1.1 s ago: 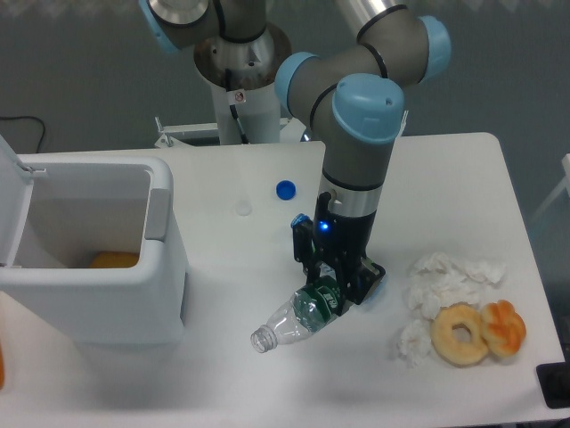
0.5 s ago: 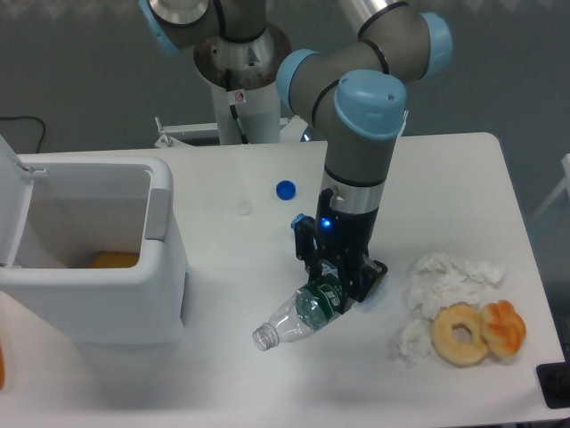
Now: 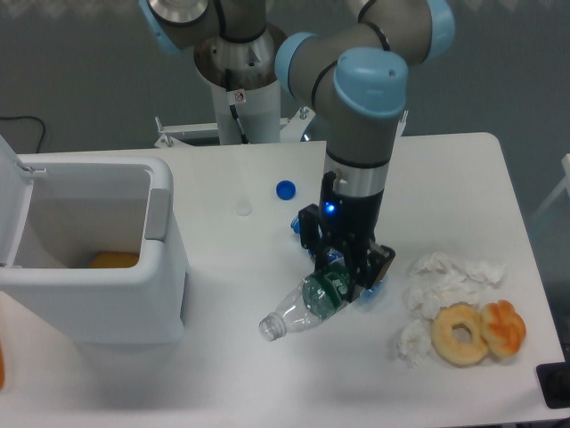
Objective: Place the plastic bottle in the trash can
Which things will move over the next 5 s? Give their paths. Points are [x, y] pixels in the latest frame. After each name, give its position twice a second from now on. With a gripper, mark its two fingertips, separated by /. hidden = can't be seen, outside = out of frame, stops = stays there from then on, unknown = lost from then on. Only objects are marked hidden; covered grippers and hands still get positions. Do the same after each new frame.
clear plastic bottle with green label: [313, 301] [325, 244] [271, 215] [199, 207] [132, 203] [80, 202] [68, 212] hidden hidden hidden hidden
gripper: [339, 315]/[309, 293] [361, 254]/[326, 235] [308, 226]/[271, 208] [217, 222]/[178, 201] [148, 223]/[111, 197] [113, 230]/[79, 202] [104, 237]/[72, 209] [103, 242]/[70, 212] [101, 242]/[63, 206] [148, 239]/[95, 198] [240, 245]/[179, 214]

